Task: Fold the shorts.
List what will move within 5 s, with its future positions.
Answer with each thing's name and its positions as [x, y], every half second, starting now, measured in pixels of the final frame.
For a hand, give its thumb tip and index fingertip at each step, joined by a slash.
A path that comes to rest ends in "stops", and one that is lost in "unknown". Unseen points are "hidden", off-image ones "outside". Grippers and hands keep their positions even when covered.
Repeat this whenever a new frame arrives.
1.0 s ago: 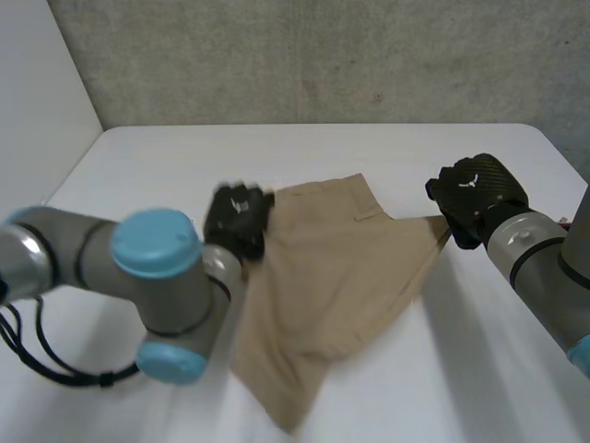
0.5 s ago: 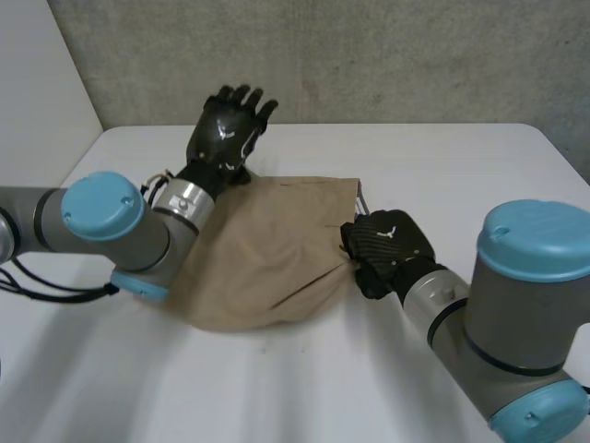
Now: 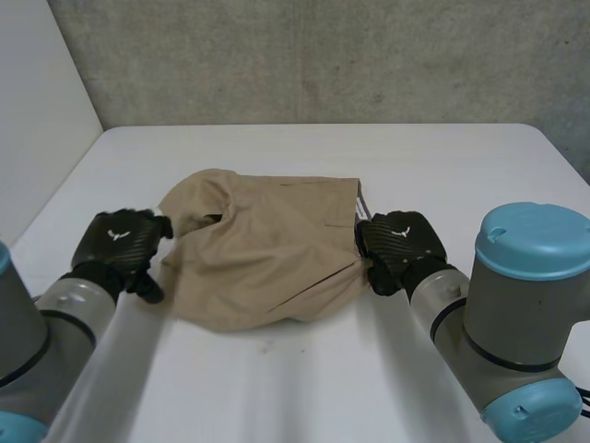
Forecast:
tan shorts: [262, 246] [263, 246] [265, 246] [237, 153] [295, 232] [276, 63] [280, 115] [296, 241] [299, 252] [298, 234] [299, 235]
left robot hand: [159, 298]/[170, 234] [161, 297]/[170, 255] [163, 296]/[170, 276] outside [163, 136]/[163, 122] outside outside [136, 322]/[144, 306] [173, 259]/[183, 239] [221, 179]/[232, 155] [223, 196]/[234, 150]
right robot hand: [372, 271]/[362, 253] [372, 270]/[364, 252] [373, 268]/[365, 251] [446, 90]/[434, 61] [428, 131]/[415, 108] outside outside [441, 312]/[420, 293] [426, 266]/[411, 246] [407, 208]/[400, 187] [412, 229]/[405, 198]

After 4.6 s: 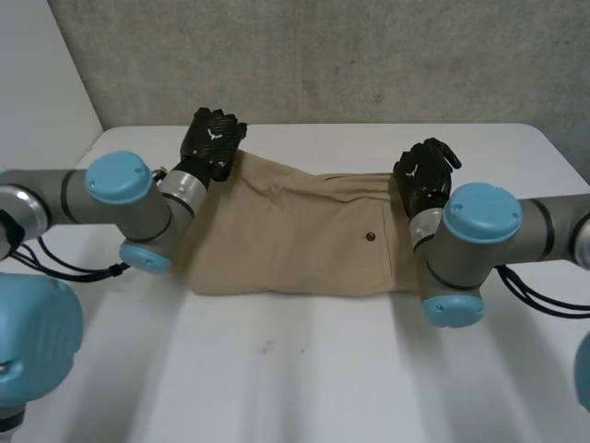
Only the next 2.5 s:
tan shorts: [298, 231] [299, 236] [300, 241] [313, 247] [341, 255] [355, 261]
left robot hand: [230, 163]/[242, 138] [221, 205]/[233, 153] [212, 246]/[224, 168] [207, 273]/[218, 181] [206, 276]/[216, 184] [203, 274]/[213, 181]
right robot hand: [403, 197]/[397, 175] [415, 237]/[407, 203] [427, 277]/[416, 231] [454, 284]/[445, 244] [449, 235]/[438, 213] [396, 199]/[378, 175]

